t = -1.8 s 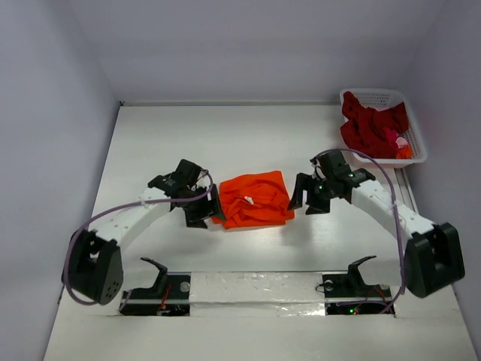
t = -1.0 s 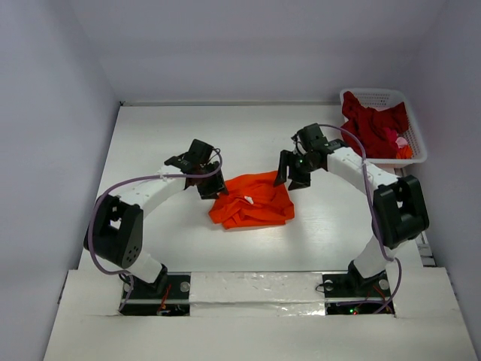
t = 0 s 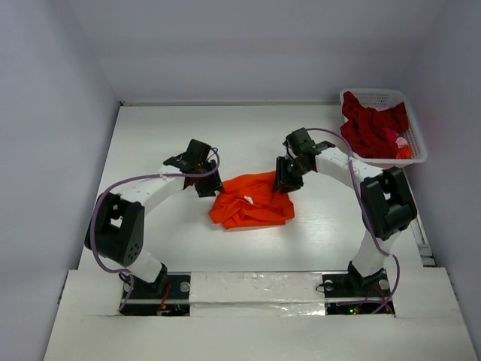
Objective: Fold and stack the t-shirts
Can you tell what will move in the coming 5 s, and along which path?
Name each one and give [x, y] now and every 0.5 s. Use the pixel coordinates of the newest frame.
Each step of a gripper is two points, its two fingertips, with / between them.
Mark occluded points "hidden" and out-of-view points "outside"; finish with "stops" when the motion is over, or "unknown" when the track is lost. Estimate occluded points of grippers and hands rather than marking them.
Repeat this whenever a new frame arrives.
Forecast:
robot's left gripper: [216, 194]/[224, 191] [217, 194]/[223, 191] [218, 195]/[224, 192] [222, 190]/[223, 189] [219, 186]/[220, 186] [214, 199]/[216, 198] [220, 210]/[221, 209] [223, 222]/[225, 222] [216, 232]/[225, 230] [217, 207]/[221, 206] [229, 201]/[230, 201]
robot's right gripper: [273, 192]/[280, 193] [276, 192]/[278, 192] [276, 193]/[276, 193] [276, 193]/[276, 193] [278, 192]/[278, 192] [287, 210]/[287, 210] [288, 212]/[288, 212] [288, 214]/[288, 214] [289, 218]/[289, 218] [292, 213]/[294, 213] [275, 198]/[275, 198]

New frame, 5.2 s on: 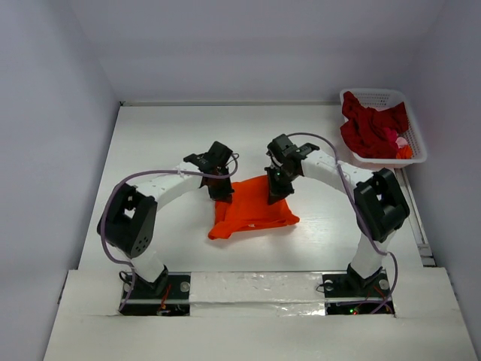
orange t-shirt: [253, 205] [250, 206] [249, 196] [248, 185] stops
robot's left gripper: [230, 201]/[232, 201] [232, 200]/[234, 200] [225, 184]/[227, 183] [225, 173]/[226, 172] [227, 159]/[228, 158] [233, 156]/[235, 156] [248, 172]/[249, 171] [249, 172]/[250, 171] [248, 172]/[249, 171] [246, 170]/[247, 170] [244, 170]/[246, 169]
robot's right gripper: [270, 203]/[270, 203] [275, 220]/[275, 220] [264, 211]/[264, 211] [271, 189]/[271, 189] [275, 181]/[275, 181] [258, 190]/[258, 190] [262, 203]/[262, 203] [260, 199]/[260, 199] [254, 187]/[254, 187] [258, 209]/[258, 209] [251, 188]/[251, 188]

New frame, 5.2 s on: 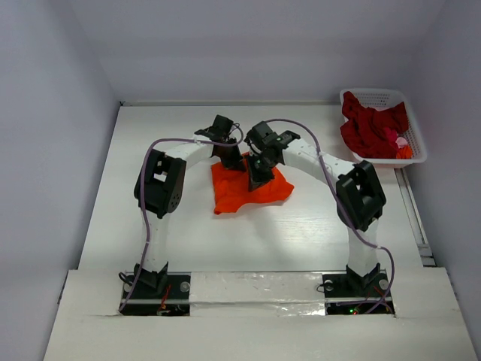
robot's left gripper: [245, 169]/[246, 169] [244, 170]/[246, 169] [246, 152]/[247, 151] [230, 158]/[232, 158] [222, 167]/[223, 166] [223, 165]/[224, 164] [220, 160]/[221, 160] [220, 154]/[222, 153] [217, 152]/[218, 151] [211, 145]/[212, 145] [162, 123]/[182, 107]
robot's right gripper: [250, 191]/[250, 191] [248, 203]/[248, 203] [250, 189]/[250, 189] [259, 171]/[259, 171] [261, 168]/[261, 168] [267, 172]/[267, 172] [270, 168]/[270, 168] [273, 166]/[273, 166] [276, 165]/[276, 165] [280, 164]/[280, 164] [277, 151]/[296, 156]

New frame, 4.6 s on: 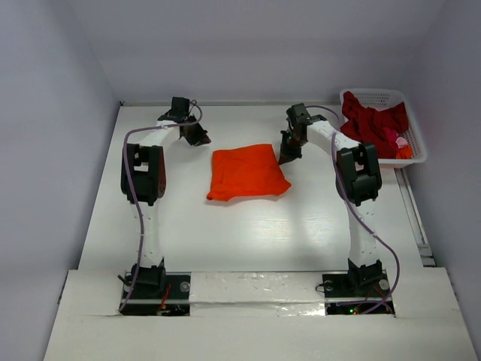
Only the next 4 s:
robot's left gripper: [208, 142]/[210, 140] [156, 116]/[177, 100] [151, 133]/[175, 122] [144, 152]/[170, 146] [142, 160]/[169, 156] [144, 156]/[172, 153] [149, 174]/[176, 173] [149, 171]/[176, 169] unknown
robot's right gripper: [280, 163]/[280, 163] [278, 143]/[300, 148] [325, 108]/[353, 115] [346, 139]/[373, 145] [347, 137]/[374, 143] [349, 141]/[375, 148] stops

